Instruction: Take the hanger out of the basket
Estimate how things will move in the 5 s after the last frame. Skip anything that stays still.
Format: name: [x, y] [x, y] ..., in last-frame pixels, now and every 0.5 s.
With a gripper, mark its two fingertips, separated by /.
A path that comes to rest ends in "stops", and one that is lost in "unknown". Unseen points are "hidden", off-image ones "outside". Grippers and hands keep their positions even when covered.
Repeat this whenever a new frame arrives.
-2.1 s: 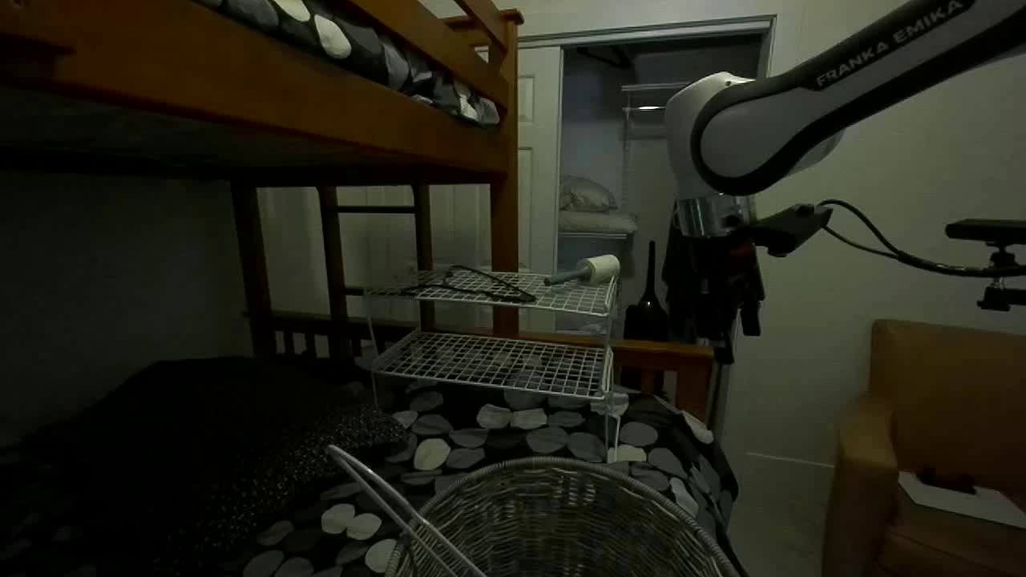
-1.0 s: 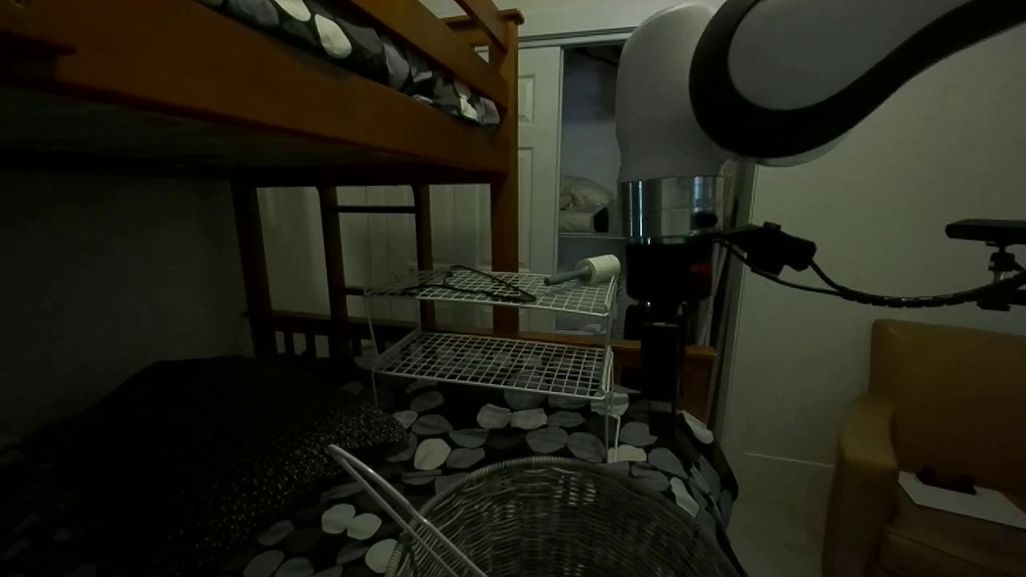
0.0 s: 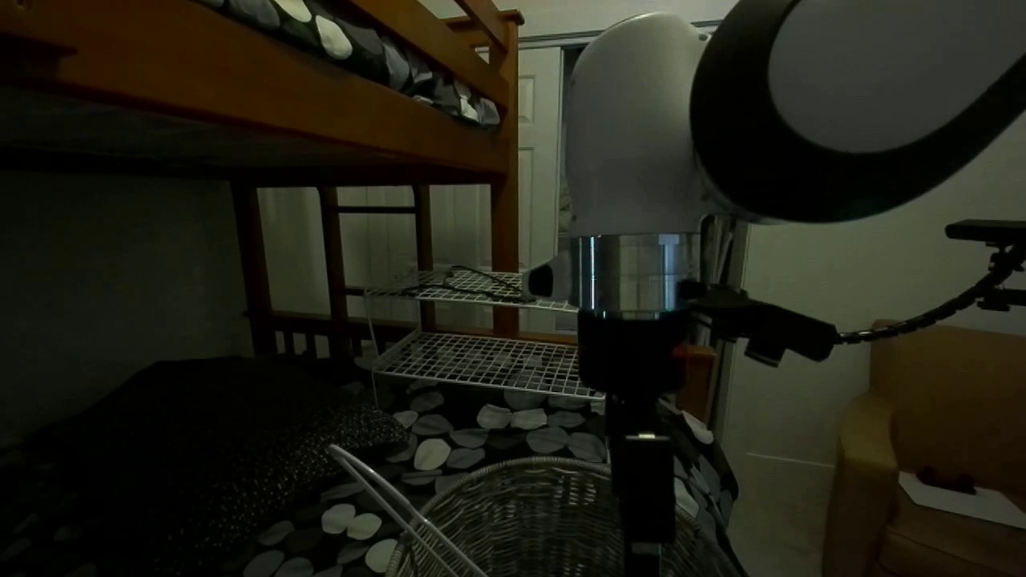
white clothes hanger: [455, 558] [455, 558] [456, 556] [460, 540] [464, 524] [444, 419] [506, 223] [581, 228] [651, 311] [663, 381] [658, 404]
gripper: [623, 493]/[640, 570] [562, 537]/outside [538, 556]/outside [533, 562]/outside [510, 533]/[508, 537] [450, 422]/[449, 425] [531, 173]/[530, 173] [607, 200]/[606, 201] [663, 305]/[662, 306] [661, 384]/[660, 386] [655, 395]/[654, 397]

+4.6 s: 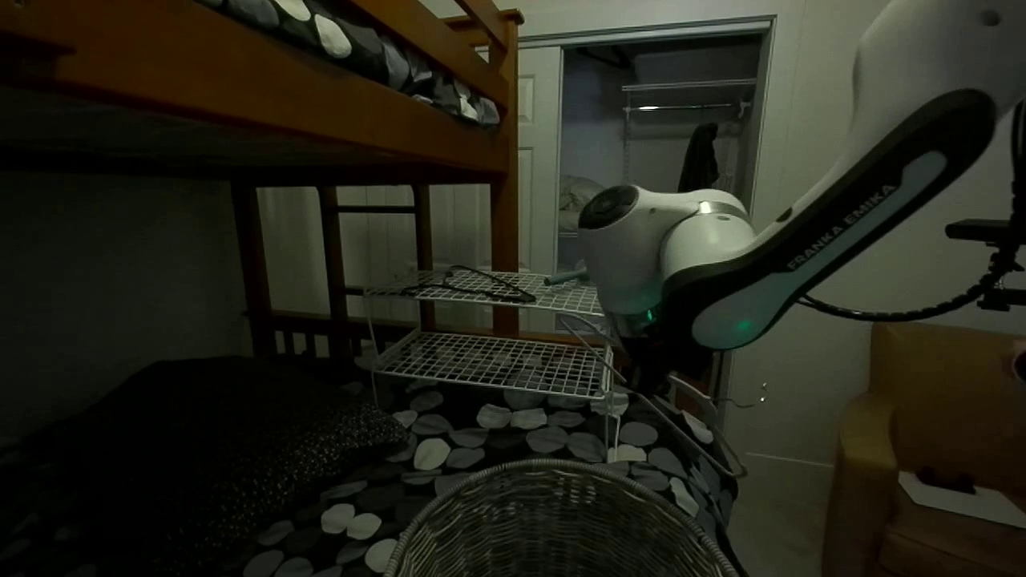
white clothes hanger: [664, 394] [656, 406] [647, 400] [620, 393] [549, 377] [489, 360] [492, 356] [503, 356] [515, 356] [526, 357] [537, 361]
gripper: [663, 386]/[662, 388] [653, 395]/[652, 397] [625, 386]/[624, 388] [606, 377]/[606, 379] [532, 372]/[531, 375] [500, 348]/[500, 350] [476, 363]/[476, 365] [472, 329]/[472, 331] [496, 326]/[496, 328] [524, 327]/[524, 329] [544, 333]/[544, 334]

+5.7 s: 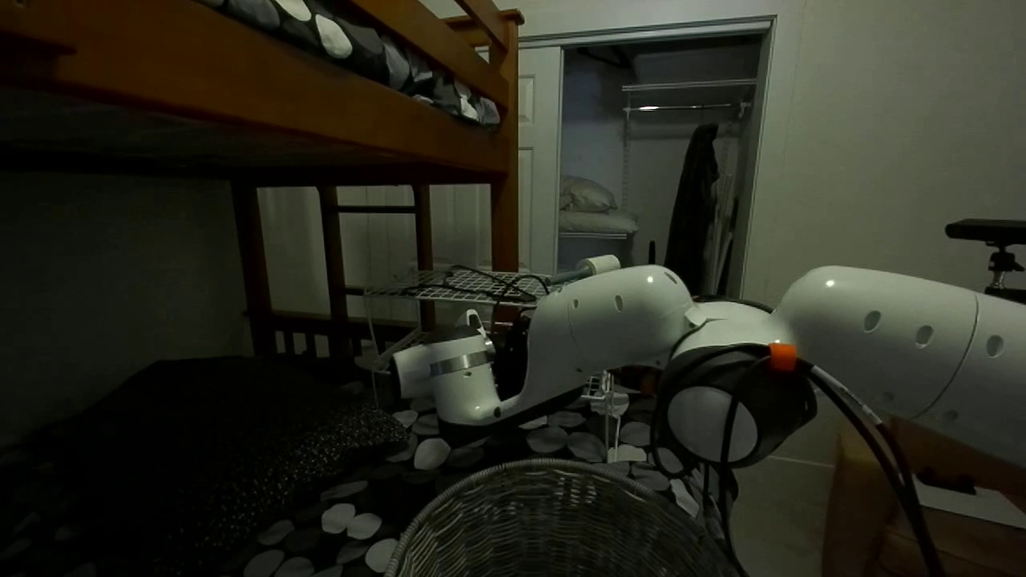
gripper: [555, 336]/[555, 337] [554, 352]/[554, 353] [550, 351]/[548, 355] [547, 333]/[538, 358] [539, 330]/[522, 364] [540, 326]/[521, 356] [548, 313]/[537, 345] [522, 326]/[521, 361] [451, 342]/[459, 380] [398, 355]/[406, 399] [404, 299]/[398, 347]

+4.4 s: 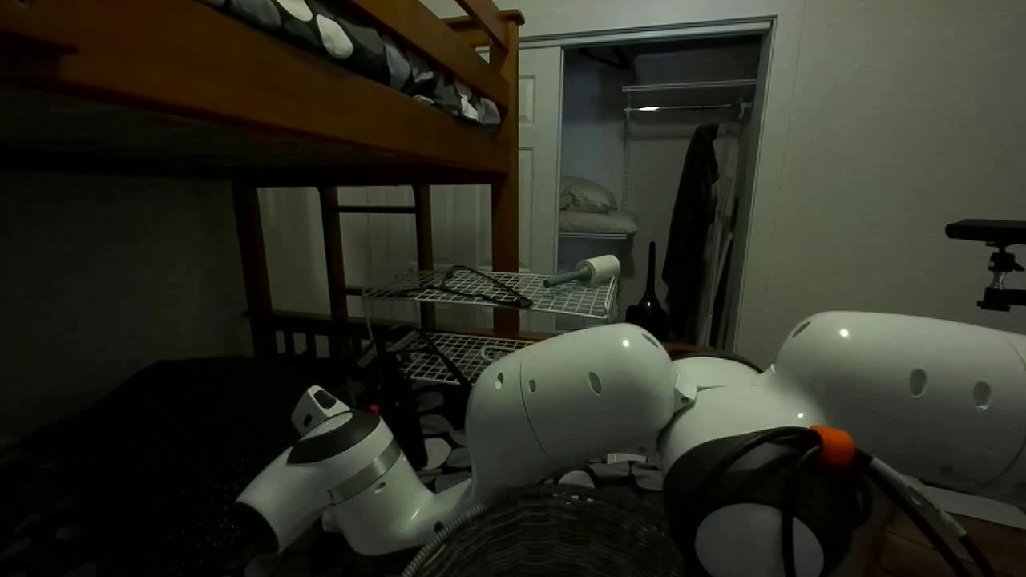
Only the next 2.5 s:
gripper: [403, 355]/[413, 397] [398, 310]/[395, 358] [426, 281]/[409, 326] [448, 295]/[422, 336] [467, 307]/[439, 347] [469, 320]/[442, 359]

